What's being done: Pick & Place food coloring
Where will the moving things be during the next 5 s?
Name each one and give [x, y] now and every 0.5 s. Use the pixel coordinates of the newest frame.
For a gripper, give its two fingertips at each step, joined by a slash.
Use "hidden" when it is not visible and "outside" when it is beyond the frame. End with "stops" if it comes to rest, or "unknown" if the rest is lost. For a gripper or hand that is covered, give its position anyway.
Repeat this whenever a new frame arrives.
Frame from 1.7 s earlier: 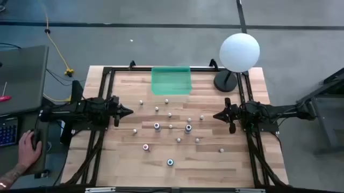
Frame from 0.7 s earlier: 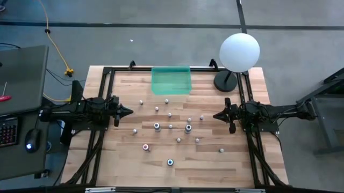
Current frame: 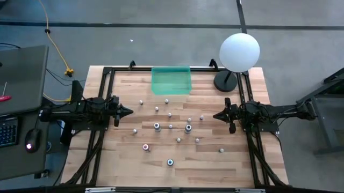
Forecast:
robot's right gripper: [213, 117]/[213, 117] [213, 117]/[213, 117] [213, 118]/[213, 118] [217, 112]/[217, 109] [205, 121]/[204, 114] [194, 131]/[192, 123] [189, 132]/[188, 123] stops

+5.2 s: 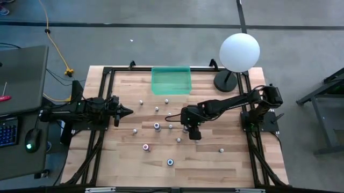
black food coloring bottle: [186, 129] [178, 120] hidden hidden hidden hidden hidden hidden hidden hidden hidden
robot's right gripper: [187, 131]/[186, 125] [179, 122]/[179, 116] [175, 74]/[178, 68] [175, 69]/[178, 65] [179, 81]/[182, 77] [182, 86]/[186, 82] [182, 88]/[185, 85] [185, 85]/[190, 80] [185, 79]/[190, 73] [176, 93]/[175, 83] [181, 136]/[177, 126]

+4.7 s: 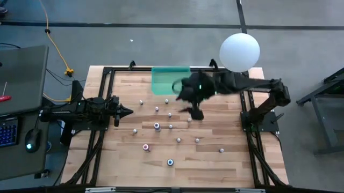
blue food coloring bottle: [170, 162] [170, 162] [170, 162] [170, 162] [170, 162] [170, 162] [170, 162] [170, 162] [170, 163] [170, 146] [171, 120]
robot's right gripper: [179, 112]/[176, 101] [177, 144]/[174, 134] [186, 159]/[182, 149] [180, 164]/[176, 154] [176, 168]/[172, 159] [173, 165]/[169, 155] [172, 168]/[167, 159] [170, 168]/[166, 160] [170, 168]/[168, 162] [168, 161]/[166, 155] [171, 105]/[171, 99]

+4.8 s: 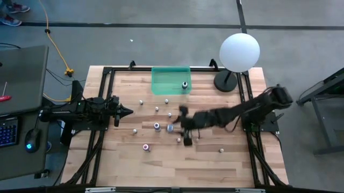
blue food coloring bottle: [170, 129] [173, 108] [176, 88] [180, 67] [181, 66] [183, 66] [184, 66] [185, 68] [185, 69] [185, 71] hidden
robot's right gripper: [168, 131]/[167, 125] [171, 76]/[174, 70] [169, 63]/[173, 60] [178, 72]/[182, 69] [181, 76]/[184, 74] [181, 69]/[185, 67] stops

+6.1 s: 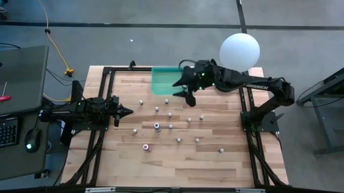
purple food coloring bottle: [157, 127] [157, 127] [157, 127] [157, 127] [157, 127] [157, 127] [157, 127] [157, 127] [157, 127] [155, 125] [149, 117]
robot's right gripper: [173, 94]/[173, 85] [162, 104]/[161, 95] [161, 123]/[158, 115] [158, 129]/[156, 122] [156, 129]/[154, 122] [156, 129]/[155, 122] [156, 129]/[155, 122] [157, 128]/[155, 122] [156, 128]/[155, 123] [155, 127]/[155, 123] [149, 123]/[149, 118]

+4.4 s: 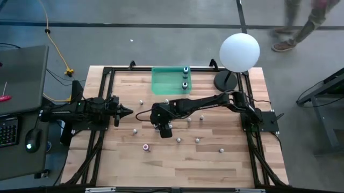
purple food coloring bottle: [156, 127] [151, 119] [145, 111] [143, 94] [152, 69] hidden hidden hidden hidden hidden hidden
robot's right gripper: [156, 128]/[155, 123] [151, 124]/[150, 120] [144, 117]/[144, 112] [144, 92]/[145, 87] [150, 69]/[152, 64] [166, 58]/[169, 55] [177, 73]/[180, 70] [181, 77]/[184, 75] [181, 75]/[184, 73] [184, 77]/[187, 74] [183, 78]/[186, 75]

